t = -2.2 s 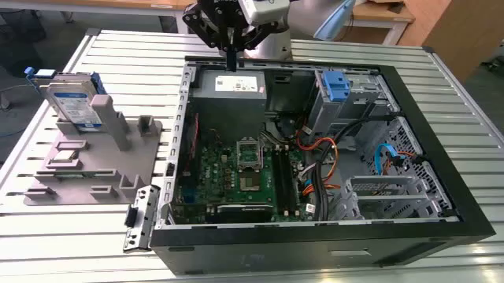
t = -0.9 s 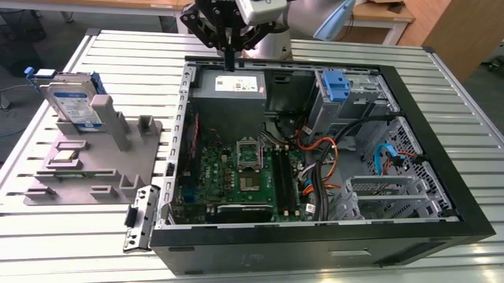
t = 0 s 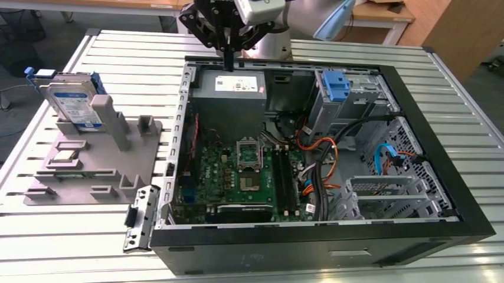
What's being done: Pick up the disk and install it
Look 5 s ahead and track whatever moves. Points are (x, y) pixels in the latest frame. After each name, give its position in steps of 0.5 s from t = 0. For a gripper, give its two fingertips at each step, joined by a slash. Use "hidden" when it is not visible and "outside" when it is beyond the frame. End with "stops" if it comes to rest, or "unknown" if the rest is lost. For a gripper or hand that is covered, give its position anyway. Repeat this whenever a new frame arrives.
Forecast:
gripper: (230, 70)/(230, 70) (228, 70)/(228, 70) (227, 70)/(227, 70) (227, 70)/(227, 70) (226, 70)/(226, 70) (224, 70)/(224, 70) (222, 70)/(222, 70) (219, 69)/(219, 69) stops

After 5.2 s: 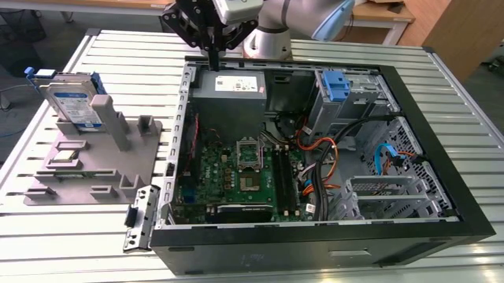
gripper: (216, 70)/(216, 69) (213, 70)/(213, 69) (211, 69)/(211, 69) (210, 69)/(210, 69) (210, 69)/(210, 69) (210, 69)/(210, 69) (208, 69)/(208, 69) (203, 69)/(203, 69) stops

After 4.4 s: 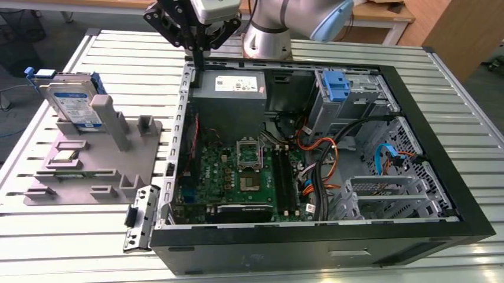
gripper: (202, 69)/(202, 69) (201, 69)/(201, 69) (198, 69)/(198, 69) (194, 69)/(193, 69) (189, 69)/(189, 69) (185, 69)/(185, 69) (182, 69)/(182, 69) (179, 69)/(178, 69) (176, 69)/(176, 69) (175, 69)/(175, 69) (171, 69)/(171, 69)

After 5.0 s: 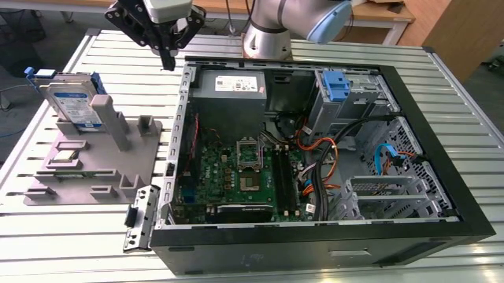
gripper: (171, 69)/(171, 69) (163, 70)/(163, 70) (154, 70)/(154, 70) (144, 70)/(143, 70) (135, 70)/(135, 70) (130, 70)/(130, 70) (129, 70)/(129, 70) (129, 70)/(129, 70) (128, 70)/(128, 70) stops

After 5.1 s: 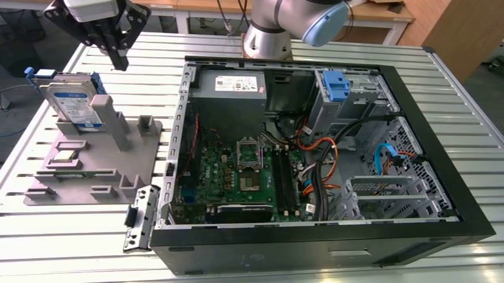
gripper: (124, 70)/(124, 70) (122, 70)/(122, 70) (121, 70)/(121, 70) (119, 70)/(119, 70) (116, 70)/(116, 70) (112, 70)/(112, 70) (108, 70)/(108, 70) (104, 70)/(104, 70) (102, 70)/(101, 69) stops

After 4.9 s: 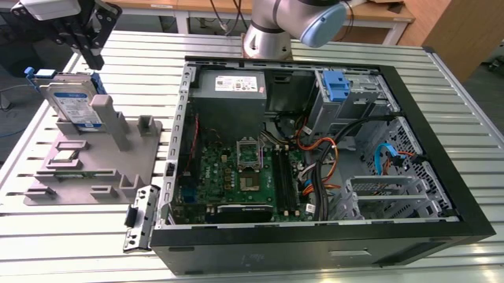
gripper: (99, 69)/(99, 69) (97, 69)/(96, 69) (96, 69)/(96, 69) (96, 70)/(95, 70) (95, 70)/(95, 70) (93, 70)/(93, 70) (88, 69)/(88, 69) (83, 69)/(83, 69) (79, 69)/(79, 69) (75, 69)/(75, 69) (72, 70)/(72, 70)

